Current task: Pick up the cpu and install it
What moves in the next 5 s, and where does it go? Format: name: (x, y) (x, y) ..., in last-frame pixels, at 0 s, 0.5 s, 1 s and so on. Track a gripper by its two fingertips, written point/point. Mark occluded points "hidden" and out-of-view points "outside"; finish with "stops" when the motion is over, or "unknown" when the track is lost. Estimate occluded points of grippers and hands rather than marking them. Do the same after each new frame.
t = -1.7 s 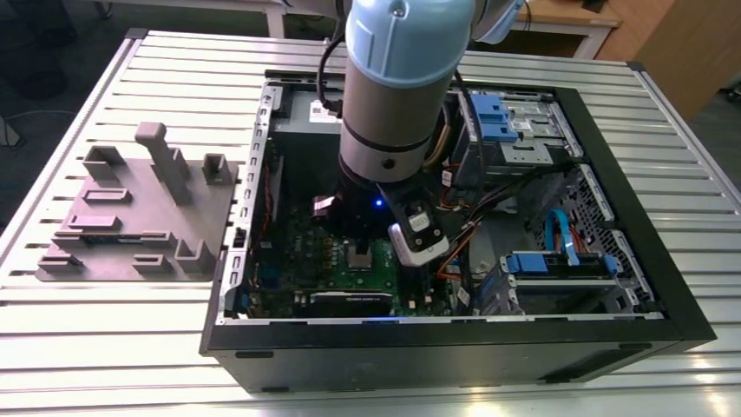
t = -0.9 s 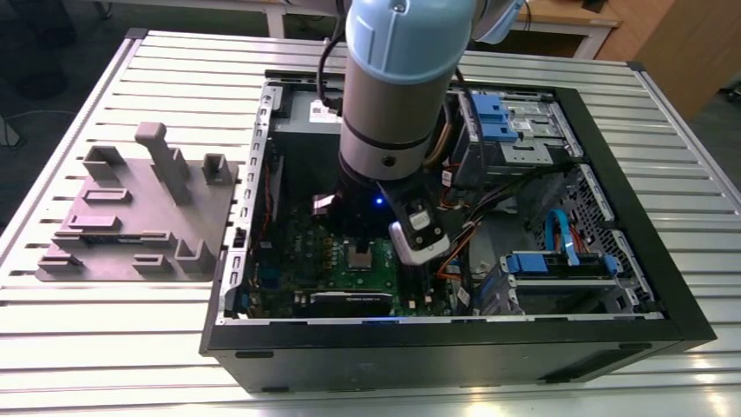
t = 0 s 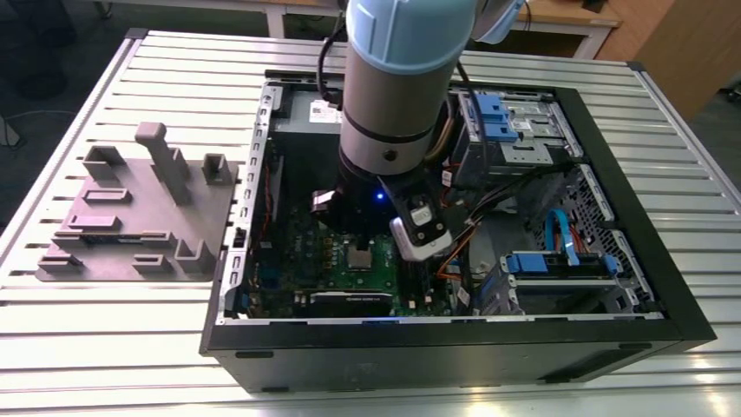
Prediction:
gripper: (365, 247)/(365, 247) (366, 247)/(366, 247) (367, 246)/(367, 246) (368, 243)/(368, 243) (370, 239)/(370, 239) (372, 235)/(371, 235) stops

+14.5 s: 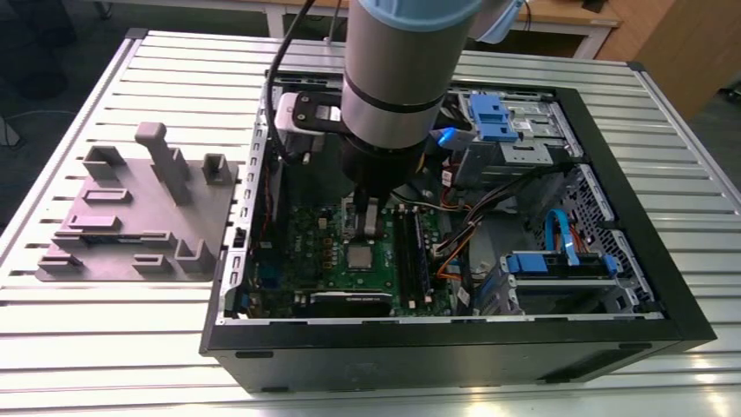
gripper: (365, 226)/(365, 226) (366, 227)/(366, 227) (367, 227)/(367, 227) (367, 227)/(367, 228) (368, 227)/(368, 228) (377, 227)/(377, 228) (385, 228)/(385, 228) (387, 220)/(387, 220) (390, 221)/(390, 221) stops

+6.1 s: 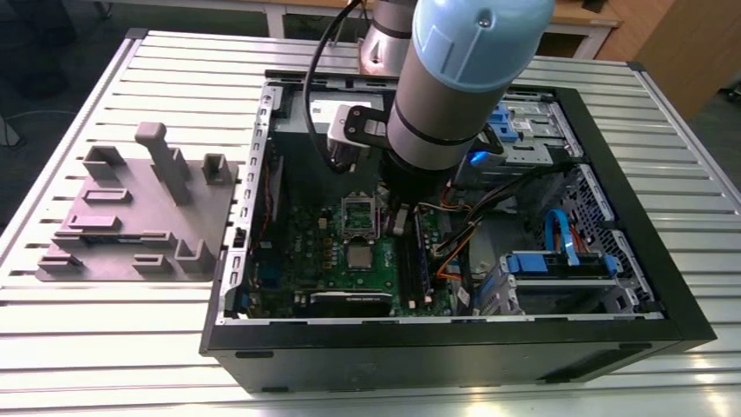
gripper: (395, 220)/(395, 220) (395, 220)/(395, 220) (395, 219)/(395, 220) (394, 213)/(394, 213) (394, 211)/(394, 211) (393, 209)/(393, 209) (394, 208)/(394, 209) stops

